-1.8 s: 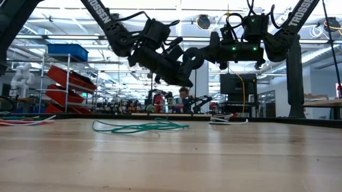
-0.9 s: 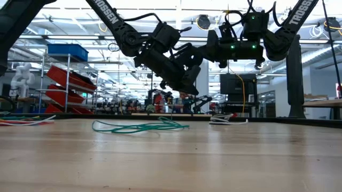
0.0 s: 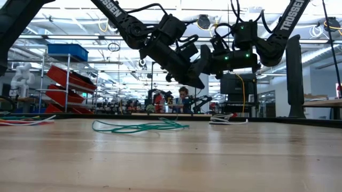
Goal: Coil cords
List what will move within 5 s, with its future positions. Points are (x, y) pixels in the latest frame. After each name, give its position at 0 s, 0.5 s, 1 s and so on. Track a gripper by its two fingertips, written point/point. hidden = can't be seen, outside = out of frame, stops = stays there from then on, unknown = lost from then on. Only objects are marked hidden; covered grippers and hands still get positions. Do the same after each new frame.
black spool: (190, 74) (190, 85) (191, 88) (194, 86) (196, 87) (195, 101) (195, 107) (196, 113) stops
robot's left gripper: (204, 86)/(204, 86) (202, 90)/(202, 90) (201, 82)/(201, 82) (189, 79)/(189, 79) (181, 81)/(181, 81) (182, 90)/(182, 90) (184, 101)/(184, 101) (183, 114)/(183, 114) (185, 117)/(185, 117) stops
robot's right gripper: (188, 66)/(188, 66) (189, 77)/(189, 77) (190, 81)/(190, 81) (193, 78)/(193, 78) (195, 80)/(195, 80) (196, 90)/(196, 90) (195, 98)/(195, 98) (195, 104)/(195, 104) (198, 109)/(198, 109) (203, 113)/(204, 113) (204, 115)/(205, 115)

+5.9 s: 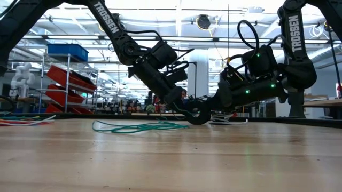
robot's right gripper: (204, 117)/(204, 117) (205, 118)/(205, 118) (205, 119)/(205, 119) (210, 129)/(210, 129) (209, 128)/(210, 128) (211, 123)/(212, 124) (209, 111)/(210, 112) (212, 113)/(213, 114) (215, 119)/(216, 120) (217, 109)/(218, 109) (210, 104)/(212, 105)

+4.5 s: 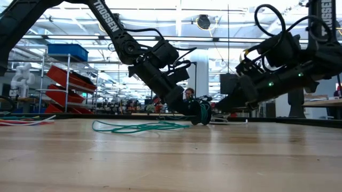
black spool: (201, 113) (204, 113) (207, 113) (207, 113) (203, 113) (199, 113) (199, 105) (203, 86) (208, 67) (212, 52) (215, 42)
green cord: (148, 125) (148, 125) (148, 125) (148, 125) (148, 125) (147, 125) (148, 124) (149, 122) (151, 120) (153, 117) (155, 115)
robot's left gripper: (190, 116)/(190, 116) (191, 116)/(191, 116) (192, 116)/(192, 116) (193, 116)/(193, 116) (193, 115)/(193, 115) (193, 115)/(193, 115) (193, 115)/(193, 115) (191, 105)/(192, 106) (179, 93)/(179, 93) (183, 87)/(184, 87) (189, 78)/(191, 78)
robot's right gripper: (217, 109)/(218, 109) (210, 104)/(212, 105) (211, 105)/(215, 106) (211, 105)/(215, 107) (207, 111)/(210, 112) (206, 109)/(206, 110) (204, 109)/(204, 109) (207, 92)/(207, 92) (213, 67)/(213, 67) (218, 48)/(218, 48) (222, 38)/(222, 38)

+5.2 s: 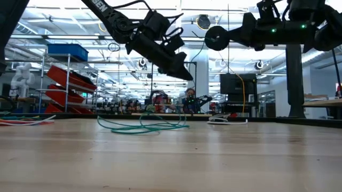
robot's left gripper: (191, 78)/(193, 78) (196, 73)/(198, 73) (184, 95)/(185, 94) (193, 77)/(195, 77) (194, 70)/(197, 69) (200, 78)/(203, 77) (202, 74)/(205, 73) (205, 75)/(208, 74) (204, 75)/(207, 74) (201, 76)/(205, 74) (203, 76)/(203, 76)

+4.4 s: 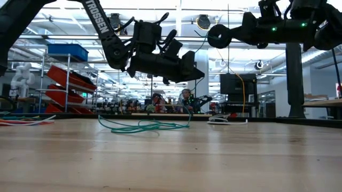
black spool: (220, 36) (220, 36) (214, 39) (214, 43) (211, 43) (207, 42) (203, 51) (202, 52) (204, 47) (204, 45) (200, 53)
robot's left gripper: (201, 76)/(205, 75) (203, 74)/(203, 74) (220, 81)/(220, 81) (213, 92)/(213, 92) (207, 91)/(207, 91) (216, 82)/(216, 82) (217, 83)/(217, 83) (217, 83)/(217, 83) (220, 80)/(220, 80) stops
robot's right gripper: (226, 34)/(226, 34) (226, 35)/(226, 35) (221, 34)/(221, 34) (219, 42)/(219, 42) (225, 35)/(225, 35) (216, 38)/(216, 38) (208, 51)/(208, 51) (211, 50)/(211, 50) (211, 47)/(211, 47) (212, 41)/(212, 41) (207, 50)/(207, 50)

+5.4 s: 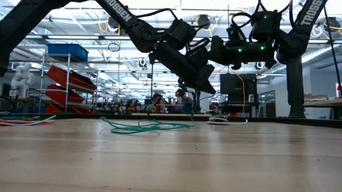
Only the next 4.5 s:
black spool: (197, 58) (195, 67) (195, 68) (195, 68) (195, 68) (196, 66) (196, 61) (194, 56) (195, 54) (195, 52)
robot's left gripper: (215, 92)/(215, 92) (205, 86)/(205, 86) (193, 85)/(193, 85) (188, 88)/(188, 88) (195, 87)/(196, 87) (184, 96)/(185, 96) (177, 74)/(179, 74) (175, 74)/(178, 73) (179, 80)/(182, 78) (184, 82)/(187, 80)
robot's right gripper: (204, 56)/(204, 56) (202, 64)/(202, 64) (201, 65)/(201, 65) (202, 65)/(202, 65) (202, 64)/(202, 64) (202, 65)/(202, 65) (203, 58)/(203, 58) (201, 54)/(201, 54) (202, 53)/(202, 53) (202, 50)/(202, 50)

